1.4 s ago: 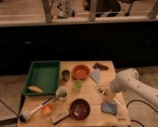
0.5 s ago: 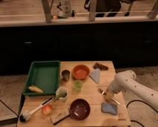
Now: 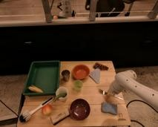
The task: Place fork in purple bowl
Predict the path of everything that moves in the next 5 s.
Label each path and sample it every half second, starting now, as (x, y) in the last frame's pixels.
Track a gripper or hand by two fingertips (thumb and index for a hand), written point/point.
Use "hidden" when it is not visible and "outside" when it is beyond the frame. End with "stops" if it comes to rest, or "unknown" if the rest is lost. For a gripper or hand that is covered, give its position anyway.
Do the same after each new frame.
metal fork: (110, 95) (108, 95) (107, 95) (105, 96) (103, 96) (102, 97) (100, 97) (98, 97) (97, 98) (96, 99) (95, 100)
robot's right gripper: (109, 95)/(109, 94) (109, 96)/(110, 95) (110, 96)/(110, 95) (108, 92)/(108, 91) (106, 91)/(106, 90) (105, 93)/(105, 92) (101, 95)/(101, 94) (97, 98)/(97, 96) (94, 101)/(94, 100) (91, 103)/(91, 102) (90, 105)/(90, 103)

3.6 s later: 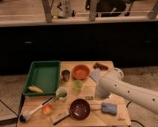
metal fork: (98, 97) (97, 98) (96, 99) (95, 100) (94, 101) (93, 101) (92, 102) (91, 103) (90, 104) (89, 104) (88, 105)
robot's right gripper: (97, 99)/(97, 98) (93, 102)/(93, 101) (91, 104)/(91, 102) (90, 105)/(89, 104) (89, 105)/(89, 104) (88, 105)/(88, 104) (88, 106)/(88, 104) (87, 106)/(87, 105) (87, 106)/(87, 105) (87, 106)/(87, 105) (86, 106)/(86, 105)

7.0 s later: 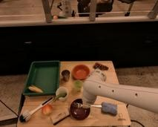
metal fork: (87, 106) (87, 106) (87, 106) (87, 106) (86, 106) (87, 109) stops
small white container: hidden hidden hidden hidden hidden (63, 18) (54, 11) (54, 13) (54, 14) stops
human hand on the left: (89, 4)/(88, 6) (89, 4)/(87, 7) (87, 6)/(86, 8) (82, 10)/(81, 12) (75, 15)/(73, 17) (67, 15)/(66, 17) (57, 8)/(56, 11) (57, 10)/(55, 12) stops
robot's right gripper: (85, 107)/(85, 105) (85, 107)/(85, 105) (85, 107)/(85, 105) (85, 107)/(85, 105) (84, 114)/(84, 100) (84, 117)/(82, 98) (84, 117)/(82, 98) (85, 117)/(82, 98) (85, 117)/(81, 98) stops

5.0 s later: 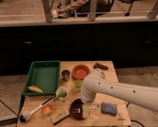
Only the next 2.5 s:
small white container: (55, 14) (56, 11) (63, 12) (63, 13) (63, 14) (63, 14)
human hand on the left: (57, 10)/(56, 13) (59, 7)/(58, 10) (65, 8)/(64, 10) (73, 6)/(72, 8) (81, 5)/(80, 6) (87, 5)/(86, 7)
human hand on the right: outside outside outside outside (100, 0)/(98, 2) (107, 2)/(107, 3)

